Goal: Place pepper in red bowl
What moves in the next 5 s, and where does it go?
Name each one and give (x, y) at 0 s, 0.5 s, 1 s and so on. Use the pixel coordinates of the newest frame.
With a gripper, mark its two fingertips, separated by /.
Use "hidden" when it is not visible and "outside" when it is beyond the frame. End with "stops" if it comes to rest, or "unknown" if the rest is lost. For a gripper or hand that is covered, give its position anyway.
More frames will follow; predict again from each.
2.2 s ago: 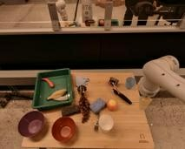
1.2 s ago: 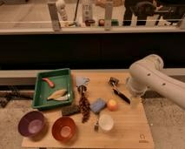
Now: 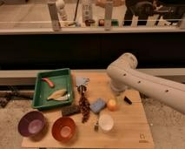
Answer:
robot's right gripper: (121, 103)/(111, 84) (118, 102)/(108, 83) (115, 100)/(104, 83) (112, 99)/(100, 82) (108, 98)/(96, 81) (103, 97)/(91, 82) (95, 93)/(88, 85) (90, 90)/(88, 87) (88, 89)/(86, 86) (88, 89)/(85, 85) (89, 88)/(87, 85)

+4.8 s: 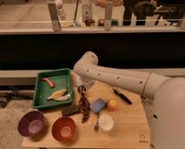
robot's right gripper: (89, 89)/(86, 85) (89, 87)/(88, 85) (90, 86)/(88, 84) (89, 86)/(80, 76) (82, 83)/(68, 71) (74, 78)/(56, 72) (69, 77)/(50, 78) (60, 76)/(41, 81) (55, 76)/(37, 82) stops

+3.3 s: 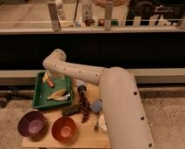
robot's right gripper: (64, 76)/(45, 80) (55, 76)/(38, 82) (55, 76)/(38, 81) (55, 76)/(38, 82) (56, 76)/(39, 82) (57, 77)/(40, 82) (58, 78)/(40, 82) (58, 79)/(40, 82) (59, 79)/(41, 82) (59, 80)/(42, 82) (60, 81)/(42, 82)

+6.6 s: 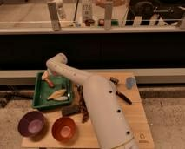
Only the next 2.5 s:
robot's right gripper: (59, 75)/(43, 78) (58, 74)/(42, 76) (57, 74)/(41, 77) (55, 75)/(39, 79) (55, 77)/(39, 81) (55, 78)/(40, 83)

